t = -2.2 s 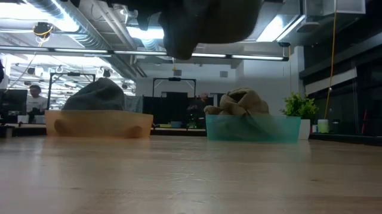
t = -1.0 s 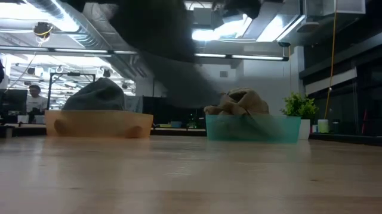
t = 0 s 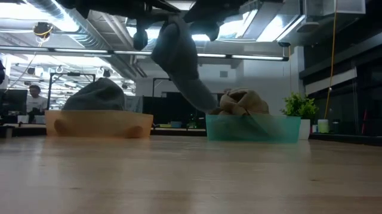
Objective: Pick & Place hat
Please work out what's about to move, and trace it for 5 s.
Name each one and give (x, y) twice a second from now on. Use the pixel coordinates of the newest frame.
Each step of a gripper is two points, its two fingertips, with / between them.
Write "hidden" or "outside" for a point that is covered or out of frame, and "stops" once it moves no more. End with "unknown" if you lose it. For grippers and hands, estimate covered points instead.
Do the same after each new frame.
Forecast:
gray baseball cap: (182, 62) (185, 68) (188, 73) (189, 88) (189, 106) (189, 120) (189, 120) (188, 120) (186, 120) (184, 121) (172, 108)
robot's left gripper: (179, 16)/(180, 13) (179, 15)/(180, 11) (171, 33)/(174, 22) (167, 19)/(169, 7) (152, 29)/(154, 18) (144, 45)/(147, 35) (142, 54)/(146, 45) (142, 85)/(149, 77) (147, 92)/(162, 79) (153, 102)/(169, 89) (163, 103)/(170, 96)
robot's right gripper: (184, 23)/(184, 34) (182, 26)/(182, 28) (188, 38)/(188, 39) (191, 66)/(191, 66) (174, 91)/(174, 92) (192, 79)/(196, 86) (225, 96)/(223, 101) (234, 125)/(232, 126) (231, 125)/(229, 126) (227, 124)/(226, 125) (225, 123)/(224, 124)

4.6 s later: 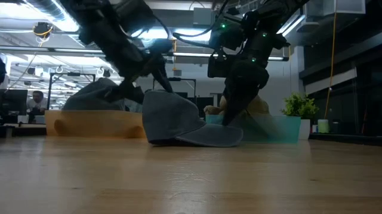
gray baseball cap: (183, 121) (169, 105) (154, 90) (142, 59) (117, 63) (104, 77) (104, 86) (101, 87) (97, 83) (97, 82) (95, 89)
robot's left gripper: (155, 108)/(171, 94) (165, 97)/(169, 93) (165, 69)/(165, 69) (148, 29)/(148, 29) (130, 36)/(130, 35) (118, 52)/(118, 52) (119, 71)/(119, 71) (112, 77)/(112, 77) (106, 75)/(105, 75) (108, 47)/(113, 42) (126, 47)/(126, 46)
robot's right gripper: (226, 123)/(224, 124) (225, 123)/(224, 124) (226, 83)/(225, 87) (227, 47)/(227, 55) (222, 44)/(223, 52) (221, 47)/(222, 54) (216, 45)/(218, 52) (216, 47)/(218, 54) stops

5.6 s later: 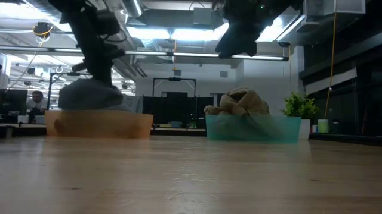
robot's left gripper: (110, 86)/(110, 86) (105, 98)/(105, 98) (119, 56)/(119, 56) (121, 13)/(121, 13) (126, 3)/(126, 2) (132, 10)/(132, 9) (136, 13)/(136, 12) (136, 12)/(137, 11) outside (131, 31)/(131, 30) (119, 40)/(119, 39)
robot's right gripper: (216, 52)/(219, 58) (214, 61)/(217, 66) (212, 57)/(215, 63) (223, 29)/(221, 42) (279, 54)/(276, 63) (290, 44)/(283, 57) (301, 53)/(292, 64) (297, 72)/(292, 80) (296, 72)/(292, 81) stops

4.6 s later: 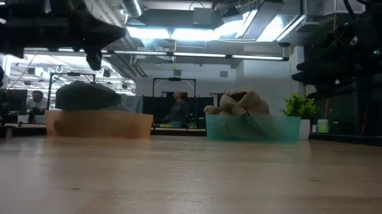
robot's left gripper: (127, 33)/(126, 32) (118, 45)/(117, 44) (101, 60)/(100, 59) (96, 54)/(95, 53) stops
robot's right gripper: (296, 72)/(292, 81) (296, 77)/(292, 85) (296, 82)/(292, 90) stops

